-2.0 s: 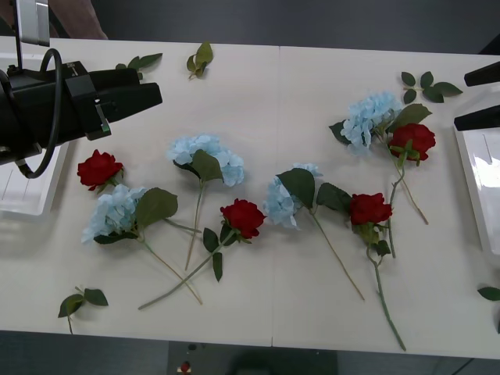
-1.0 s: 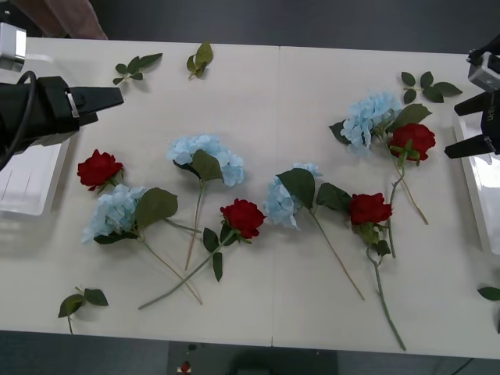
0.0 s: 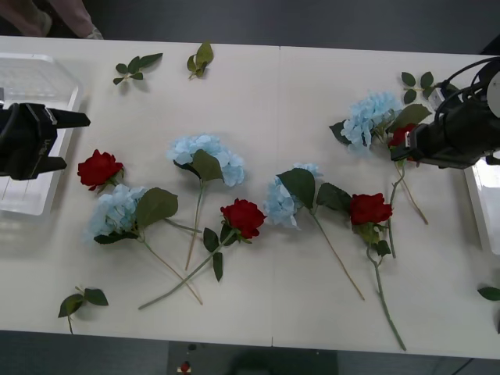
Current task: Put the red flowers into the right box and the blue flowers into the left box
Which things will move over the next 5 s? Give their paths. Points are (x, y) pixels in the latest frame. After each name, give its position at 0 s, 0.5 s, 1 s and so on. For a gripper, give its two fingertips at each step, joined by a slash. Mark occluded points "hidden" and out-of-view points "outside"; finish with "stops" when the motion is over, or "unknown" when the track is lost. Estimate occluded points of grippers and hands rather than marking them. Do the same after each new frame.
red rose: (407, 177) (407, 177) (407, 177) (407, 177) (414, 174) (453, 160) (484, 148) hidden hidden hidden hidden
left gripper: (90, 120)/(66, 163) (94, 140)/(62, 177) (106, 154)/(68, 185) (120, 158)/(81, 187) (130, 159)/(93, 187) (137, 161)/(99, 187) (142, 165)/(103, 187) (141, 172)/(103, 188) (137, 183)/(109, 192) (132, 185)/(113, 191) (121, 188)/(114, 192)
right gripper: (409, 146)/(391, 155) (407, 153)/(386, 160) (407, 162)/(382, 168) (404, 168)/(386, 173) (407, 169)/(399, 172) (447, 155)/(439, 158) (478, 144)/(471, 146) outside outside outside outside

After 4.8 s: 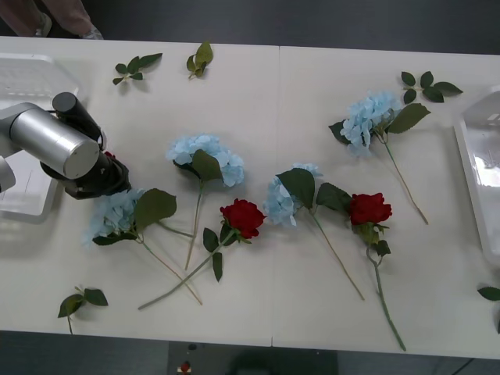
red rose: (123, 193) (114, 200) (122, 167) (164, 98) (223, 45) (298, 20) (363, 19) (386, 23) (397, 27) stops
blue hydrangea: (136, 230) (122, 238) (121, 235) stops
left gripper: (125, 188)/(117, 192) (116, 188)/(109, 191) (125, 153)/(120, 156) (167, 84)/(163, 87) outside outside outside outside outside outside outside
right gripper: outside outside outside outside outside (483, 69)/(475, 106) (446, 48)/(435, 86) (419, 29)/(416, 42) (395, 14)/(399, 7) (371, 13)/(363, 16) (372, 12)/(368, 15)

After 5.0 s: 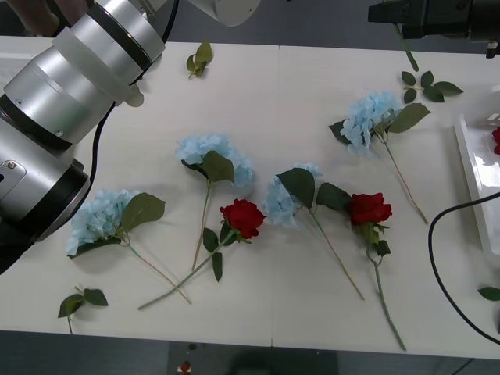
red rose: (395, 26) (396, 26) (451, 32) hidden hidden hidden hidden hidden hidden hidden hidden
left gripper: outside outside outside outside outside (250, 70)/(215, 92) (166, 175)/(131, 195) (145, 213)/(113, 230) (135, 230)/(103, 246) (136, 229)/(104, 247) (147, 229)/(111, 248)
right gripper: (372, 12)/(368, 15) (372, 11)/(369, 13) (425, 20)/(422, 22) outside outside outside outside outside outside outside outside

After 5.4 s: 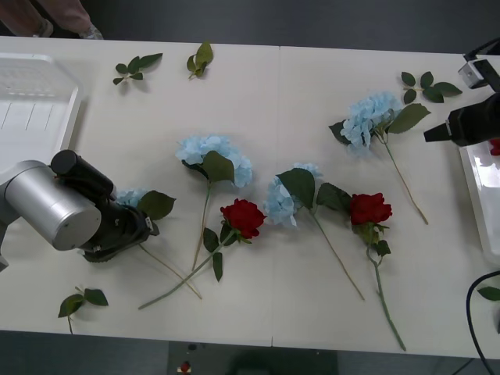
blue hydrangea: (131, 230) (130, 231) (120, 240) (112, 223) hidden hidden hidden (12, 116) (12, 117) (12, 117) hidden
blue hydrangea: (380, 141) (380, 141) (380, 141) (380, 141) (380, 141) (380, 141) (380, 137) (375, 111) (369, 60) (371, 27) (354, 43)
left gripper: (158, 231)/(119, 248) (155, 242)/(123, 250) (127, 242)/(121, 245) (114, 232)/(108, 235) outside outside outside outside outside (55, 61)/(42, 62) (128, 114)/(113, 116)
right gripper: (445, 131)/(424, 137) (413, 148)/(391, 150) (406, 162)/(384, 166) (400, 163)/(377, 166) (399, 163)/(382, 166) (397, 162)/(386, 165) (396, 158)/(390, 161) (391, 136)/(386, 138) (380, 90)/(377, 93) (369, 47)/(366, 50) (349, 9)/(346, 12)

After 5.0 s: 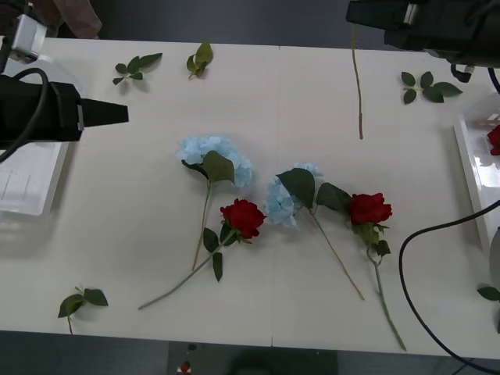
blue hydrangea: (354, 43) (317, 51) (309, 53) (308, 53) (308, 53) (305, 53) (244, 49) (169, 43) (95, 37) (4, 45) hidden
left gripper: (128, 114)/(113, 116) (210, 145)/(193, 146) (278, 143)/(255, 144) (323, 112)/(297, 116) (344, 108)/(317, 113) (330, 108)/(322, 112) (269, 104)/(265, 107) (198, 98)/(194, 101) (127, 91)/(123, 95) (41, 88)/(38, 92) outside
right gripper: (349, 9)/(346, 12) (310, 1)/(307, 2) (301, 3)/(298, 4) (300, 3)/(297, 5) (300, 3)/(297, 5) (300, 3)/(297, 5) (299, 5)/(297, 3) (297, 8)/(298, 2) (295, 11)/(298, 0) (337, 35)/(331, 23) (363, 90)/(343, 83)

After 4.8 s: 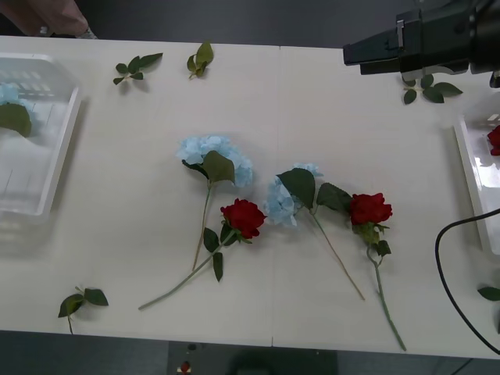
red rose: (375, 254) (375, 254) (375, 254) (375, 254) (375, 254) (375, 254) (376, 254) (377, 254) (378, 254) (393, 237) (436, 200)
left gripper: outside outside outside outside outside (45, 147)/(9, 160) (97, 159)/(66, 170) (148, 171)/(122, 180) (199, 184)/(178, 191) (213, 194)/(189, 197) (223, 197)/(196, 198)
right gripper: (361, 67)/(344, 55) (366, 125)/(343, 127) (380, 178)/(358, 185) (388, 219)/(367, 227) (411, 246)/(393, 255) (393, 252)/(372, 255) (388, 254)/(372, 257) (384, 256)/(371, 258) (379, 258)/(371, 260) (393, 242)/(386, 245) (434, 204)/(427, 206)

